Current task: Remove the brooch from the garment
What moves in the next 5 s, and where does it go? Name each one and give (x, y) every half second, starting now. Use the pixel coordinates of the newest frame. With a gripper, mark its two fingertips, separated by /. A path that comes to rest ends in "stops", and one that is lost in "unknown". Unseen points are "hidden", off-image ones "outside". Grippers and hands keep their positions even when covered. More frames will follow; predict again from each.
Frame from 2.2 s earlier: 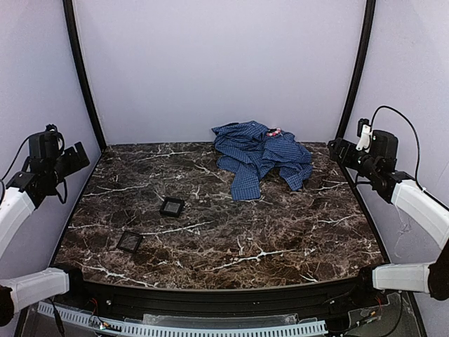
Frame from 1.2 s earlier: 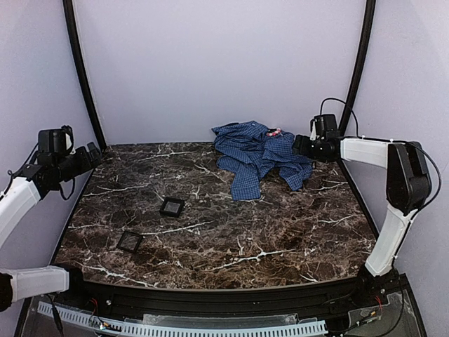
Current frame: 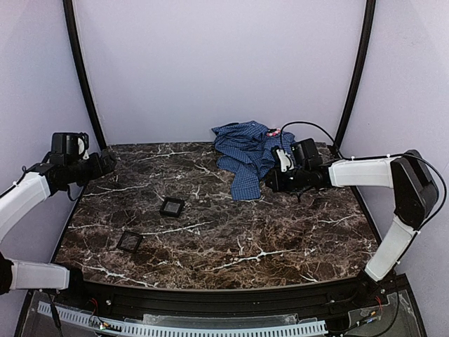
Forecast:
blue checked shirt: (261, 156) (261, 156) (261, 156) (257, 160) (239, 175) (235, 178) (236, 178) (234, 179) (215, 196) (204, 205) (204, 204)
round white brooch: hidden hidden hidden hidden (249, 152) (249, 153) (250, 153) (244, 152) hidden (222, 166) (222, 166)
pink flower brooch: (274, 132) (274, 132) (274, 132) (275, 136) (264, 148) (262, 150) (262, 150) (259, 148) (244, 171) (234, 186) (234, 185)
left gripper: (109, 151)/(115, 167) (105, 146)/(111, 164) (97, 144)/(105, 163) (100, 146)/(107, 165) (106, 147)/(113, 165) (103, 147)/(110, 166) (100, 147)/(107, 167) (103, 149)/(110, 168) (119, 154)/(123, 167) (152, 164)/(156, 171) (190, 177)/(193, 182)
right gripper: (267, 175)/(267, 187) (288, 135)/(285, 149) (293, 148)/(292, 159) (291, 164)/(291, 171) (256, 196)/(257, 200) (260, 177)/(260, 185) (270, 156)/(267, 168) (263, 170)/(262, 177) (222, 181)/(221, 187) (226, 166)/(224, 174) (246, 164)/(245, 172)

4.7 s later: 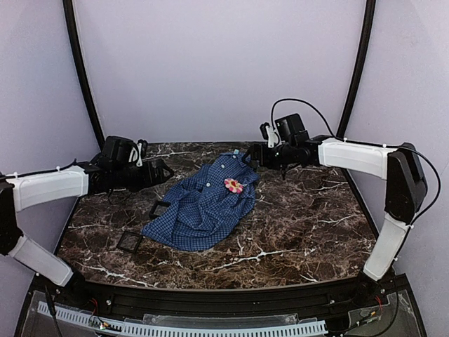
blue checked shirt: (204, 204) (204, 204) (204, 204) (210, 198) (212, 206) (215, 211) stops
round white brooch: (222, 166) (222, 166) (222, 166) (225, 155) (237, 171) (239, 187) (239, 187) (240, 188) (241, 188) hidden (240, 188)
pink flower brooch: (234, 185) (234, 185) (233, 185) (231, 164) (238, 179) (240, 206) (240, 207) (242, 208) (242, 208) (239, 206) hidden
left gripper: (170, 169)/(173, 175) (205, 182)/(208, 187) (211, 198)/(212, 201) (207, 183)/(207, 185) (203, 180)/(204, 183) (206, 182)/(208, 191) (238, 203)/(234, 213) (246, 205)/(240, 214) (252, 206)/(245, 215) (250, 209)/(243, 218) (245, 201)/(238, 212)
right gripper: (246, 154)/(244, 161) (247, 171)/(245, 179) (246, 179)/(246, 183) (253, 155)/(253, 158) (265, 176)/(265, 179) (261, 174)/(258, 183) (261, 196)/(258, 206) (264, 204)/(262, 213) (266, 208)/(265, 216) (265, 206)/(265, 211) (265, 210)/(265, 214)

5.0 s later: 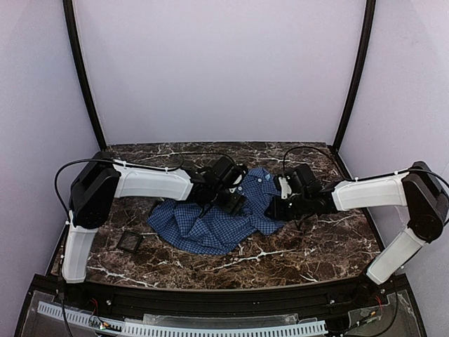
round white brooch: (240, 188) (239, 189) (238, 189) hidden hidden hidden (249, 184) (247, 175) (245, 162) (248, 156) (240, 169)
pink flower brooch: hidden (230, 200) (230, 200) (229, 202) (229, 203) (230, 202) (233, 192) (231, 180) (229, 168) (231, 162) (223, 174)
left gripper: (246, 201)/(239, 213) (240, 197)/(234, 208) (236, 194)/(231, 206) (235, 194)/(230, 206) (234, 195)/(229, 206) (234, 184)/(230, 197) (233, 170)/(232, 179) (233, 159)/(232, 165) (233, 155)/(232, 159) (230, 162)/(230, 167) (226, 170)/(229, 181)
right gripper: (266, 210)/(265, 214) (254, 203)/(253, 207) (244, 205)/(244, 209) (239, 212)/(241, 218) (236, 218)/(240, 224) (238, 215)/(241, 220) (246, 193)/(247, 197) (247, 175)/(247, 177) (246, 161)/(246, 164) (249, 155)/(249, 158) (241, 168)/(241, 171)

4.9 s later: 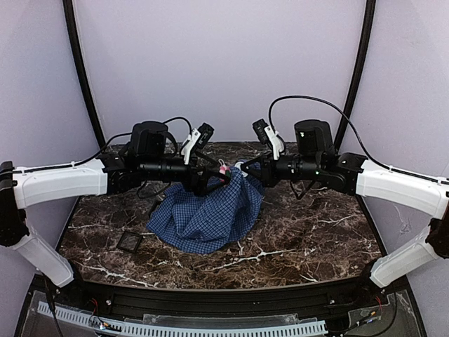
blue checked shirt: (207, 211) (206, 216) (205, 222) (204, 224) (205, 226) (207, 225) (209, 226) (210, 228) (210, 230) (211, 239) (211, 242)
round white brooch: (240, 166) (238, 178) (236, 188) (236, 190) (236, 196) (230, 184) (226, 177) (228, 180) (228, 183) (230, 200) (229, 207)
pink flower brooch: (223, 171) (220, 187) (218, 199) (217, 201) (216, 207) hidden hidden hidden hidden (215, 209) (213, 217)
left gripper: (226, 169)/(229, 180) (229, 172)/(232, 185) (233, 184)/(234, 192) (233, 190)/(234, 195) (234, 199)/(234, 202) (226, 188)/(226, 191) (223, 181)/(223, 183) (224, 184)/(224, 186) (222, 181)/(224, 190) (217, 174)/(225, 199) (224, 188)/(228, 204)
right gripper: (241, 166)/(241, 168) (239, 177)/(239, 180) (238, 187)/(238, 190) (238, 189)/(238, 192) (240, 185)/(238, 194) (243, 178)/(241, 189) (242, 178)/(241, 186) (237, 181)/(236, 185) (236, 184)/(236, 186) (236, 200)/(236, 202) (234, 207)/(234, 209)

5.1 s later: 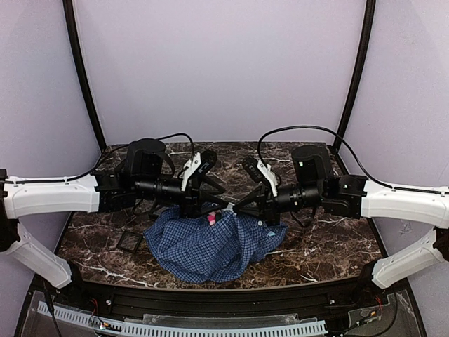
round white brooch: (229, 207) (230, 209) (229, 205) (226, 196) (225, 193) stops
pink flower brooch: (213, 218) (213, 219) (211, 215) (209, 207) stops
left gripper: (225, 190)/(228, 204) (227, 200)/(228, 207) (226, 201)/(226, 204) (222, 193)/(222, 196) stops
right gripper: (234, 207)/(234, 210) (234, 208)/(234, 211) (238, 204)/(237, 213) (246, 197)/(243, 216) (244, 193)/(239, 213) (236, 193)/(229, 206) (232, 193)/(224, 203) (230, 193)/(223, 201) stops

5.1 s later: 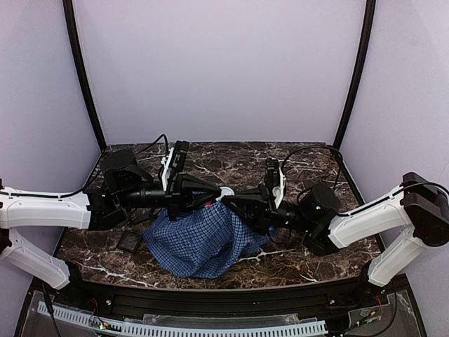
right gripper: (227, 194)/(222, 199) (229, 189)/(222, 195) (230, 185)/(222, 191) (231, 186)/(230, 206) (227, 190)/(228, 207) (225, 192)/(225, 206) (225, 190)/(223, 204) (226, 189)/(221, 203) (225, 189)/(215, 203) (224, 189)/(214, 203) (222, 184)/(218, 198)

